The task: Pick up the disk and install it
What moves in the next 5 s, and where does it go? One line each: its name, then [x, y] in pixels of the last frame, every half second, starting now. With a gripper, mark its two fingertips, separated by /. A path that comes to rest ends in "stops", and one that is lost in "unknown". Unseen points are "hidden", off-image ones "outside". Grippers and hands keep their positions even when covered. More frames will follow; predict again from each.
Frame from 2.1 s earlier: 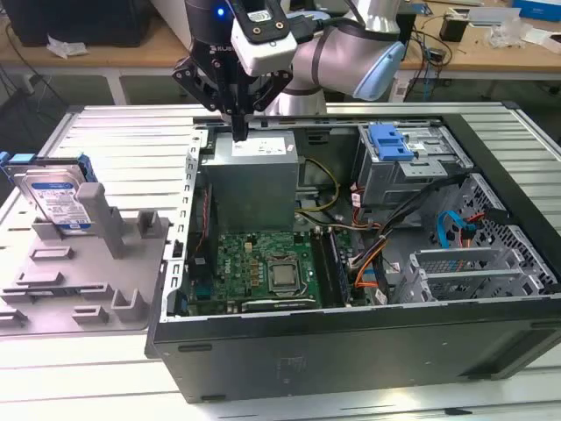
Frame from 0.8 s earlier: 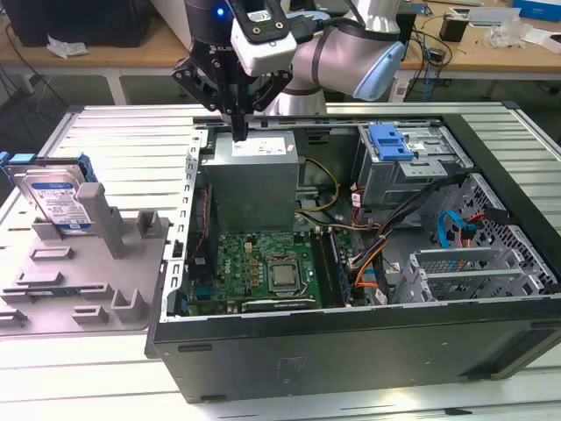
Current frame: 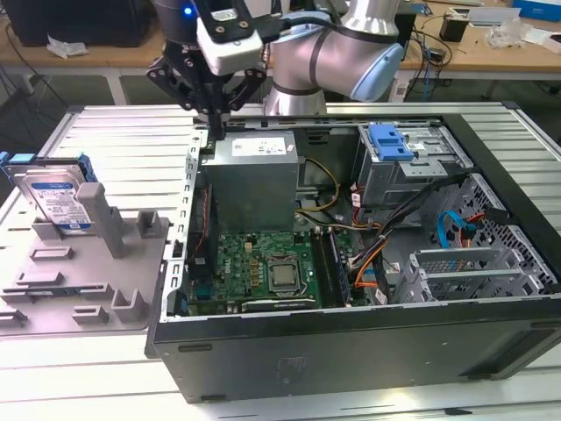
gripper: [217, 139]/[217, 139] [199, 138]/[198, 138] [181, 137]/[181, 137] [169, 137]/[168, 137] [156, 136]/[156, 136] [143, 136]/[143, 136] [127, 135]/[127, 135] [114, 135]/[114, 135] [100, 134]/[99, 134] [81, 133]/[81, 133] [65, 133]/[65, 133]

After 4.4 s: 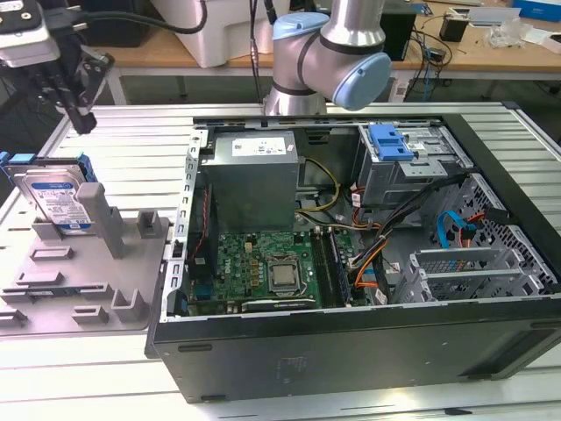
gripper: [84, 134]/[83, 134] [69, 133]/[68, 133] [53, 132]/[53, 132] [38, 131]/[38, 131] [25, 130]/[25, 130] [9, 130]/[8, 130] stops

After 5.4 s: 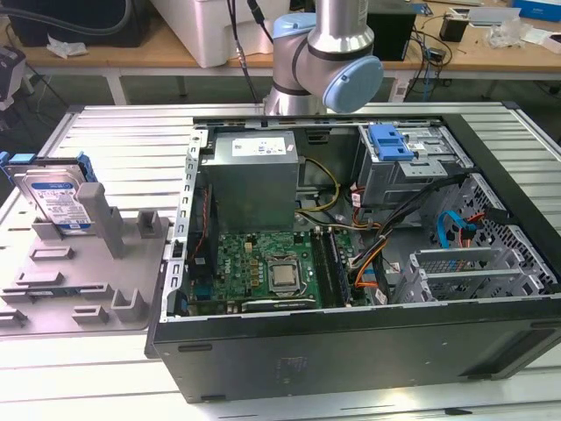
gripper: [8, 130]/[7, 130] [8, 130]/[7, 130] [10, 130]/[5, 130] [15, 130]/outside [20, 130]/outside [22, 129]/outside [23, 128]/outside [23, 127]/outside stops

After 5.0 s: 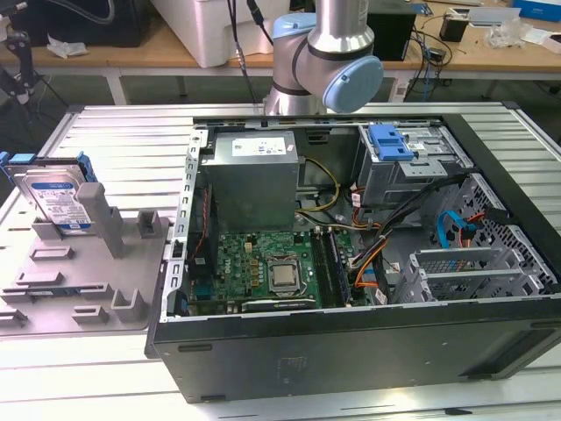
gripper: [23, 125]/outside [22, 124]/outside [22, 124]/outside [20, 124]/outside [19, 124]/outside [18, 124]/outside [16, 125]/outside [15, 125]/outside [13, 125]/outside stops

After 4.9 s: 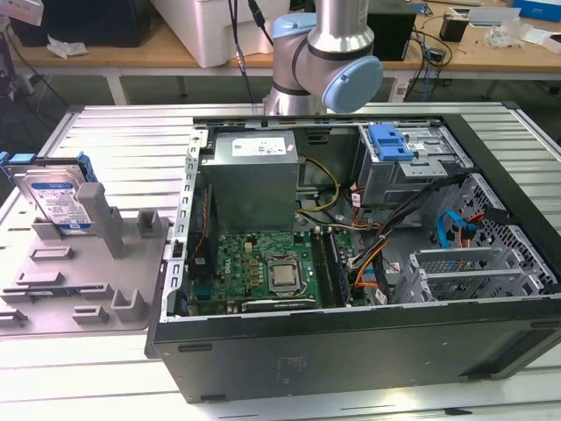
gripper: [10, 126]/outside [9, 127]/outside [9, 127]/outside [10, 128]/outside [12, 130]/outside [13, 133]/outside [16, 137]/[2, 156] [18, 139]/[4, 159] [19, 142]/[6, 161] stops

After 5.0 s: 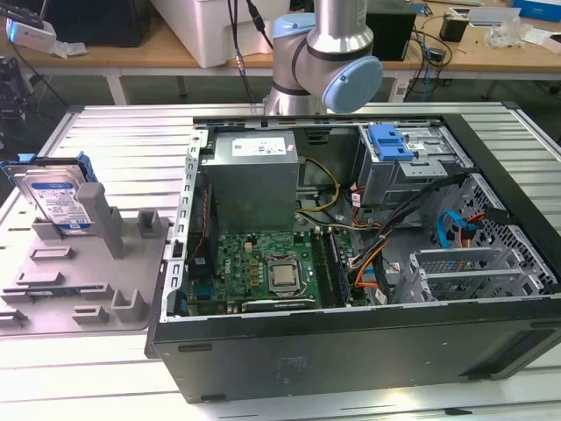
gripper: [21, 146]/[8, 165] [23, 147]/[10, 167] [24, 149]/[11, 169] [26, 152]/[13, 171] [27, 155]/[15, 174] [28, 157]/[16, 176] [28, 159]/[16, 178] [29, 161]/[17, 180] [30, 163]/[18, 182] [31, 166]/[19, 185] [33, 168]/[21, 188]

